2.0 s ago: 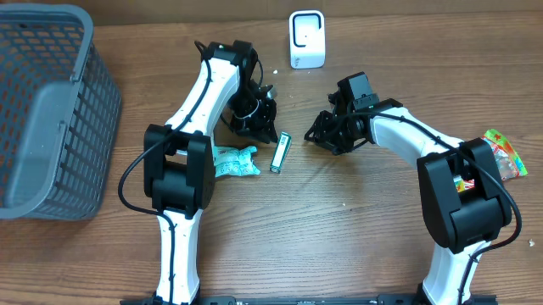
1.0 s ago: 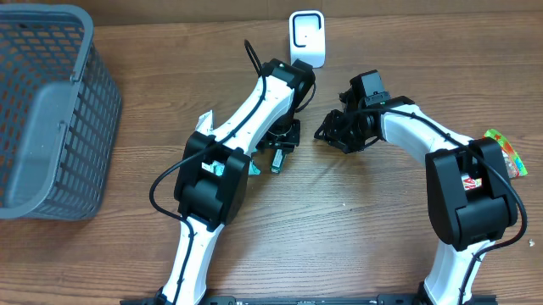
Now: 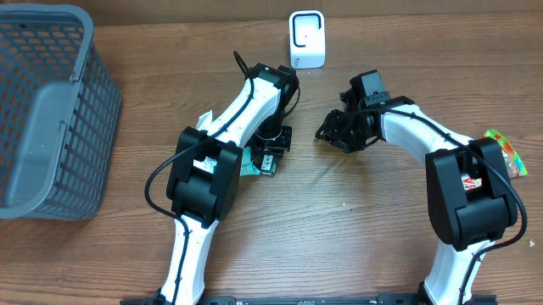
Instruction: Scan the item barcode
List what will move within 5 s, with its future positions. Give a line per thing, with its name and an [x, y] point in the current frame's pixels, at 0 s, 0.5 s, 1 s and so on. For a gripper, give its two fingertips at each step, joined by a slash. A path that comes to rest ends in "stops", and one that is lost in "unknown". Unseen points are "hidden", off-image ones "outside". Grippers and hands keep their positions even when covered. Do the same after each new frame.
small green and white box: [271, 158] [305, 158] [307, 157] [289, 154] [276, 149] [273, 148] [273, 148] [273, 148] [272, 148] [270, 149] [268, 150]
robot's left gripper: [264, 161]/[273, 162] [298, 163]/[302, 163] [304, 138]/[311, 136] [289, 141]/[295, 139] [255, 116]/[266, 111] [226, 115]/[246, 107] [216, 117]/[250, 104] [194, 98]/[230, 89] stops
robot's right gripper: [317, 136]/[329, 141] [317, 136]/[330, 141] [318, 135]/[332, 141] [323, 144]/[336, 150] [305, 140]/[321, 141] [275, 152]/[293, 141] [281, 145]/[298, 137] [276, 149]/[293, 140] [276, 156]/[289, 148] [275, 156]/[284, 152] [273, 158]/[282, 155]

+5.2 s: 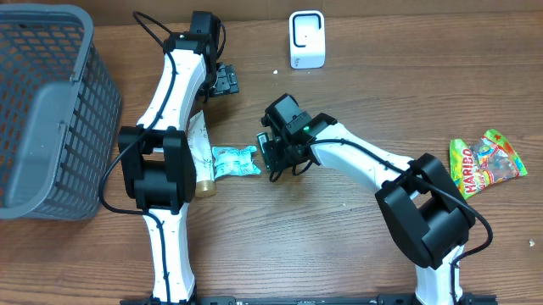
small green and white box: [267, 151] [264, 149] hidden [279, 151] [296, 139] [323, 119] [328, 115] [328, 115] [325, 116] [319, 118] [315, 119]
robot's right gripper: [268, 162]/[278, 159] [265, 160]/[274, 157] [259, 167]/[276, 163] [276, 162]/[285, 160] [318, 126]/[324, 124] [325, 133]/[343, 122] [298, 129]/[322, 118] [355, 95]/[376, 98] [332, 109]/[350, 110] [326, 113]/[343, 113] [323, 116]/[340, 115]

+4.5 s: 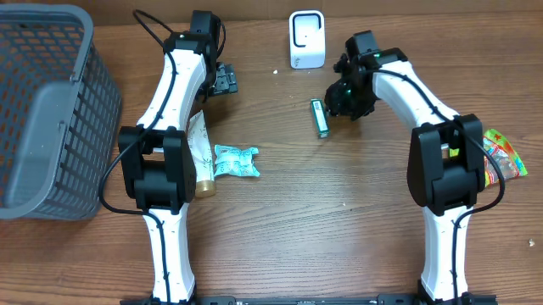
small green and white box: [319, 118] [315, 119] [314, 119] [313, 119] [314, 120] [312, 120] [310, 120] [310, 120] [301, 120] [296, 120] [295, 120]
robot's left gripper: [188, 95]/[224, 88] [198, 97]/[234, 93] [240, 84]/[274, 82] [291, 117]/[325, 120] [283, 124]/[318, 125] [280, 128]/[315, 128] [273, 127]/[309, 129] [270, 124]/[306, 127] [257, 126]/[291, 125] [251, 128]/[284, 124] [248, 129]/[281, 123]
robot's right gripper: [326, 113]/[343, 113] [323, 116]/[340, 115] [319, 115]/[336, 114] [324, 115]/[341, 114] [320, 116]/[337, 116] [319, 115]/[336, 115] [319, 114]/[335, 114] [319, 114]/[335, 114] [319, 115]/[335, 115] [316, 111]/[329, 112] [309, 115]/[323, 118]

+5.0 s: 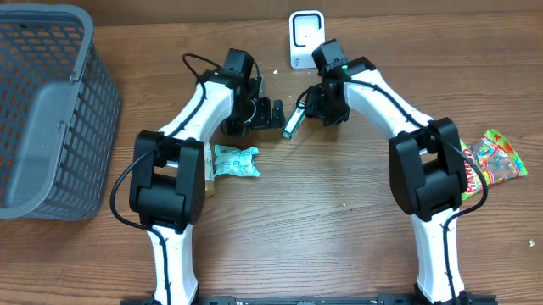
small green and white box: [295, 120] [294, 119] [294, 119] [294, 119] [294, 119] [293, 119] [288, 119] [287, 119] [286, 119] [284, 118] [280, 116]
robot's left gripper: [248, 129]/[281, 123] [247, 129]/[278, 121] [252, 129]/[283, 124] [271, 128]/[271, 128] [286, 118]/[286, 118] [285, 126]/[285, 126] [279, 126]/[279, 126] [265, 132]/[265, 132] [217, 79]/[217, 79] [143, 50]/[161, 42] [131, 57]/[171, 38]
robot's right gripper: [309, 115]/[323, 118] [305, 113]/[319, 115] [305, 112]/[319, 115] [305, 112]/[318, 115] [304, 113]/[317, 115] [304, 113]/[317, 115] [304, 114]/[317, 116] [303, 115]/[316, 117] [291, 115]/[308, 117] [283, 121]/[294, 123] [278, 128]/[286, 129]

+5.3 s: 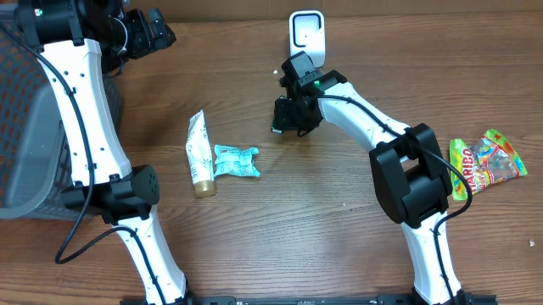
small green and white box: [280, 114] [283, 109] [283, 108] [283, 108] [283, 107] [292, 99] hidden hidden hidden hidden hidden
robot's right gripper: [277, 125]/[288, 125] [284, 120]/[300, 114] [295, 112]/[317, 103] [287, 113]/[306, 99] [288, 117]/[300, 109] [298, 111]/[303, 107] [319, 64]/[325, 60] [324, 17]/[330, 14] [326, 19]/[330, 14] [326, 27]/[330, 21] [329, 28]/[332, 23]

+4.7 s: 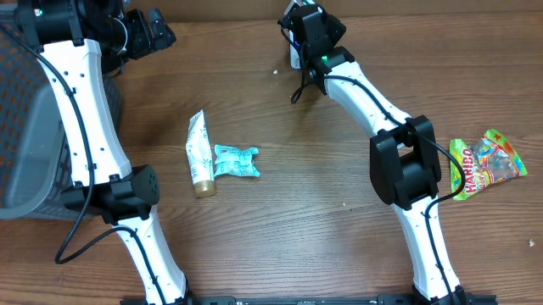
small green and white box: hidden hidden hidden hidden hidden [477, 122] [466, 129] stops
teal packet: [236, 161] [236, 161] [236, 161] [236, 161] [236, 161] [236, 161] [236, 161] [236, 161] [235, 162] [231, 166] [265, 158]
robot's right gripper: [327, 28]/[331, 23] [332, 28]/[336, 23] [326, 43]/[329, 37] [344, 15]/[352, 11] [464, 78]/[472, 81] [462, 118]/[479, 132] [401, 71]/[426, 83] [265, 132]/[291, 130] [238, 156]/[260, 155] [243, 166]/[245, 166] [297, 139]/[297, 138]

